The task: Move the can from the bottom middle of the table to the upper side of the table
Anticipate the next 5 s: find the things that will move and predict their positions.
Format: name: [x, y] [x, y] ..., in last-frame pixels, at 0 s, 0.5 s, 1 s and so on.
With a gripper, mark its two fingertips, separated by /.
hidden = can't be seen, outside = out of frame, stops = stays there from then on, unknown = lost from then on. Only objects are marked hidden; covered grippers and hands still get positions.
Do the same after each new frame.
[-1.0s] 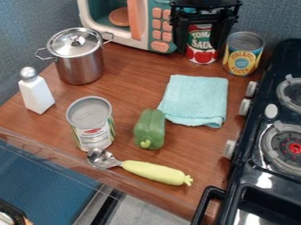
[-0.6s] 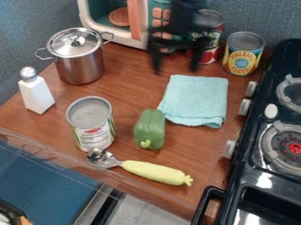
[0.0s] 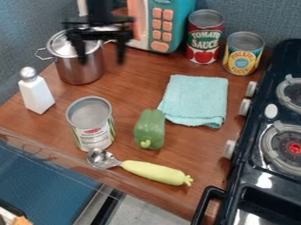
green bean can: [91, 124] [91, 124] [91, 124] [91, 124] [91, 124] [95, 119] [97, 115] [102, 105] [110, 85] [113, 76] [113, 76]
black robot gripper: [83, 63]/[120, 63] [61, 80]/[99, 83] [39, 100]/[78, 106] [24, 122]/[63, 131] [32, 136]/[71, 143] [38, 128]/[76, 134] [44, 126]/[81, 131] [52, 119]/[88, 121] [67, 95]/[102, 94] [75, 82]/[110, 78] [81, 80]/[114, 76]

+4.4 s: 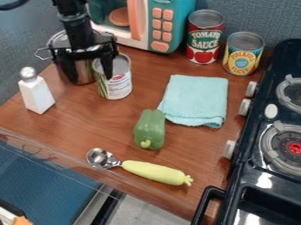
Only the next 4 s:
green bean can: [112, 76] [113, 76] [114, 76] [116, 75] [126, 69] [135, 65] [142, 69] [145, 70] [145, 70]
black robot gripper: [74, 83]/[109, 79] [80, 80]/[114, 77] [85, 78]/[118, 74] [92, 74]/[124, 71] [102, 65]/[134, 63] [112, 59]/[144, 57] [116, 63]/[150, 59] [111, 56]/[148, 49] [91, 64]/[129, 61]

